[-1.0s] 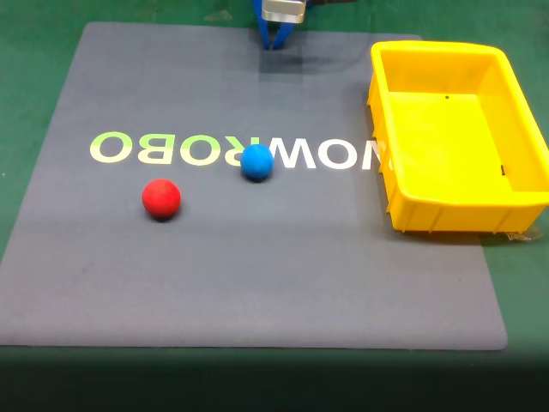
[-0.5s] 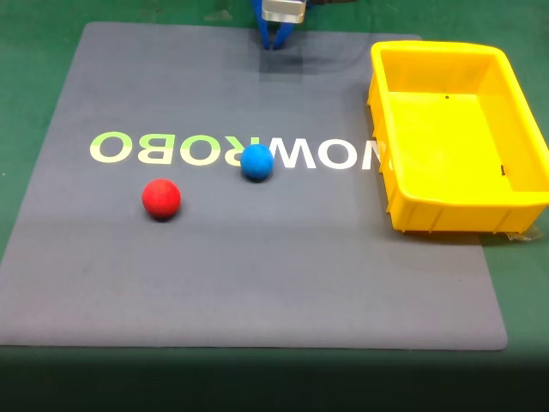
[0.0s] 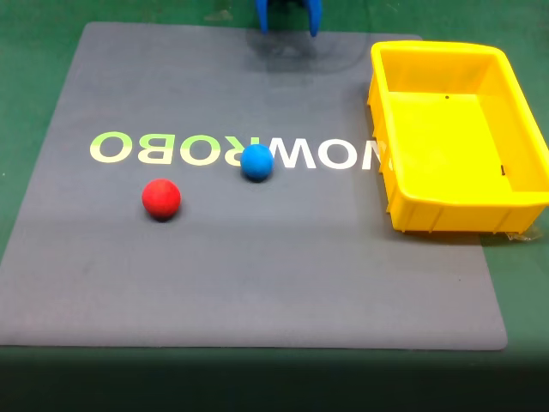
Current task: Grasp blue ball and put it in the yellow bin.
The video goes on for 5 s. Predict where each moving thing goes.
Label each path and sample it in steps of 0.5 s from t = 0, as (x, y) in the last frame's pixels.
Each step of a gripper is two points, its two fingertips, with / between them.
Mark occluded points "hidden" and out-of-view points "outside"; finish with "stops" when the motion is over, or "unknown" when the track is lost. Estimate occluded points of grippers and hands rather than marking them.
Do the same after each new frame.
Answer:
blue ball: (256, 161) (256, 161) (256, 161) (256, 161) (256, 161) (254, 161) (250, 161) (270, 117) (401, 46) (448, 69) (468, 118)
blue robot gripper: (264, 32)/(314, 35) (239, 17)/(298, 23) (216, 71)/(280, 77) (224, 130)/(288, 134) (227, 159)/(291, 162) (230, 167)/(280, 168) (233, 170)/(266, 172) (253, 131)/(286, 134) (383, 66)/(417, 62) (434, 50)/(481, 35) (458, 46)/(522, 21)

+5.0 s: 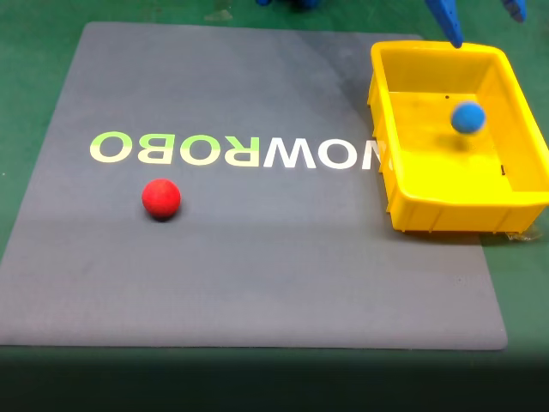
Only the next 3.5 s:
blue ball: (468, 118) (443, 129) (442, 132) (468, 130) (484, 130) stops
blue robot gripper: (458, 46)/(522, 21) (377, 26)/(427, 16) (279, 27)/(292, 26) (262, 50)/(270, 48) stops

